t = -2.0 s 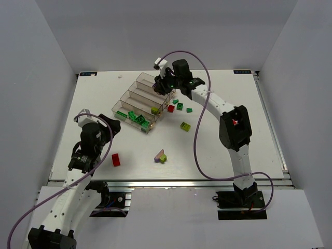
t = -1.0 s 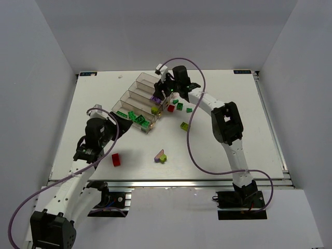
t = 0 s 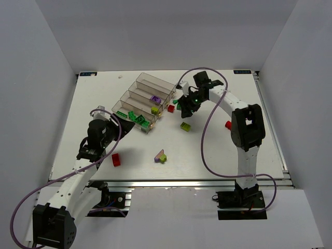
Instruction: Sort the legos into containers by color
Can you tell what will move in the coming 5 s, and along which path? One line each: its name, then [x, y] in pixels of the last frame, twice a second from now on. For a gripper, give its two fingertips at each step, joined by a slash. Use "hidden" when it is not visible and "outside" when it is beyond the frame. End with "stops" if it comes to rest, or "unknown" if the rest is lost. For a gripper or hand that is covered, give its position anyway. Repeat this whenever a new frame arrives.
small green brick: hidden hidden [189, 110] hidden [178, 106] hidden hidden [147, 121] stops
robot's left gripper: [128, 128]/[134, 123] [126, 127]/[132, 122] [125, 128]/[131, 123] [125, 128]/[132, 123] [121, 123]/[128, 118] [119, 123]/[125, 117] [119, 124]/[125, 118] [119, 122]/[126, 117] [120, 123]/[126, 119] stops
robot's right gripper: [182, 117]/[187, 111] [187, 111]/[191, 103] [189, 113]/[191, 107] [187, 113]/[188, 111] [157, 109]/[157, 107] [141, 112]/[142, 111] [141, 116]/[145, 113] [142, 114]/[145, 110] [171, 95]/[175, 92] [179, 110]/[182, 100] [180, 112]/[182, 102]

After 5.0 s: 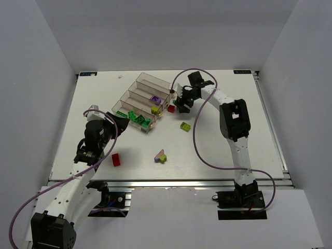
green square brick: [179, 106] [177, 106] [162, 107] [143, 111] [141, 116] stops
robot's right gripper: [180, 112]/[182, 102] [179, 112]/[180, 107] [158, 113]/[159, 108] [141, 115]/[142, 110] [141, 119]/[143, 113] [149, 100]/[149, 100] [177, 96]/[181, 92] [176, 101]/[182, 97] [173, 103]/[179, 98] [173, 104]/[179, 99] [174, 103]/[178, 100]

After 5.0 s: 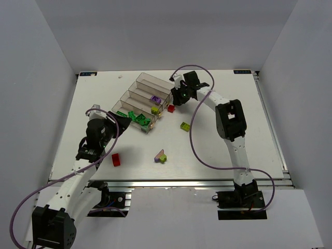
small green rounded brick: hidden [167, 102] [145, 113] [140, 111] hidden hidden [142, 122] stops
lime square brick: [185, 127] [185, 127] [185, 127] [185, 127] [185, 127] [185, 127] [185, 127] [185, 127] [185, 127] [173, 114] [159, 106]
robot's left gripper: [125, 124]/[130, 118] [119, 125]/[127, 118] [109, 130]/[118, 120] [105, 141]/[114, 129] [108, 147]/[117, 136] [109, 154]/[120, 145] [128, 146]/[133, 144] [141, 139]/[150, 136] [139, 137]/[149, 133] [135, 133]/[145, 129] [131, 133]/[141, 129]
robot's right gripper: [175, 104]/[178, 101] [164, 103]/[165, 98] [144, 115]/[145, 111] [138, 111]/[140, 106] [139, 123]/[141, 117] [141, 113]/[145, 101] [176, 111]/[179, 105] [187, 128]/[193, 118] [183, 132]/[188, 124] [179, 126]/[181, 122] [148, 104]/[150, 99]

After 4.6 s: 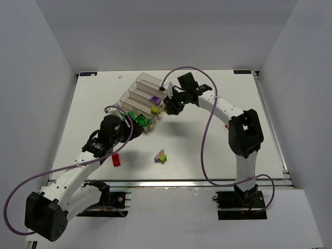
lime square brick: [168, 109] [156, 105] [148, 104] [143, 106] stops
small lime brick: [163, 158] [163, 158] [163, 158] [163, 158] [163, 158] [163, 158] hidden [165, 137] [163, 132] hidden [164, 122]
purple curved brick: [159, 156] [159, 156] [159, 156] [159, 156] [159, 156] [159, 156] [155, 160] [161, 139] [159, 131] [157, 125] [153, 118]
robot's left gripper: [133, 132]/[143, 128] [130, 133]/[140, 129] [130, 134]/[140, 130] [131, 133]/[139, 130] [134, 138]/[141, 135] [127, 137]/[135, 134] [123, 139]/[130, 135] [137, 134]/[145, 131] [153, 128]/[160, 125] [157, 127]/[161, 126] [153, 120]/[156, 119]
robot's right gripper: [167, 114]/[170, 109] [146, 106]/[149, 102] [147, 108]/[151, 101] [155, 120]/[156, 109] [174, 164]/[175, 150] [159, 163]/[166, 151] [157, 164]/[160, 159] [163, 146]/[165, 140] [161, 135]/[163, 129] [158, 132]/[159, 125] [163, 124]/[165, 118]

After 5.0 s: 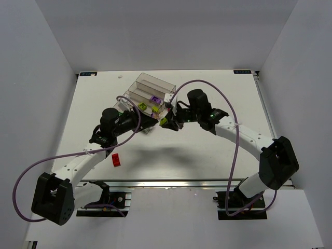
small lime brick: [164, 122] [172, 118] [175, 117] [173, 115] [160, 105] hidden [150, 113] stops
purple curved brick: [154, 118] [150, 100] [153, 91] [156, 96] [157, 99] hidden [157, 99] stops
red rectangular brick: [116, 160] [116, 160] [116, 160] [116, 160] [116, 160] [116, 160] [116, 160] [116, 160] [116, 159] [129, 131] [153, 91]
robot's left gripper: [154, 121]/[157, 120] [148, 97]/[152, 95] [151, 89]/[155, 87] [150, 93]/[157, 88] [130, 92]/[135, 89] [110, 135]/[119, 127] [110, 151]/[120, 141] [111, 161]/[122, 152] [112, 163]/[120, 158] [125, 136]/[130, 133] [152, 90]/[155, 87]
robot's right gripper: [162, 125]/[163, 119] [172, 121]/[175, 115] [174, 120]/[176, 114] [173, 121]/[175, 116] [158, 106]/[160, 102] [151, 111]/[153, 106] [149, 113]/[155, 101] [166, 102]/[171, 91] [175, 101]/[180, 92] [193, 83]/[193, 83] [207, 96]/[207, 96]

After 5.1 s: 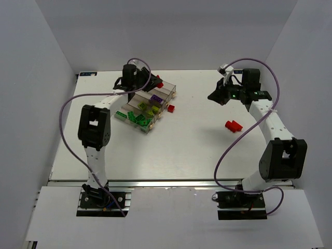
red rectangular brick: [159, 82] [160, 80] [164, 91] [165, 94] stops
large red stepped brick: [233, 126] [233, 126] [233, 126] [233, 126] [233, 126] [231, 125] [206, 117] [176, 111] [172, 110] [170, 111] [168, 114]
robot's left gripper: [159, 84]/[162, 81] [161, 80]/[164, 76] [157, 85]/[164, 78] [138, 84]/[146, 78] [130, 114]/[140, 107] [135, 118]/[142, 109] [156, 116]/[162, 108] [162, 110]/[168, 103] [165, 112]/[170, 106] [168, 112]/[171, 110] [167, 117]/[170, 115]
robot's right gripper: [208, 97]/[208, 97] [214, 95]/[215, 94] [220, 104]/[229, 99] [232, 123]/[241, 117] [233, 130]/[242, 121] [233, 129]/[237, 125] [209, 120]/[212, 114] [176, 117]/[178, 110] [172, 115]/[174, 108] [171, 117]/[173, 110] [172, 121]/[175, 107]

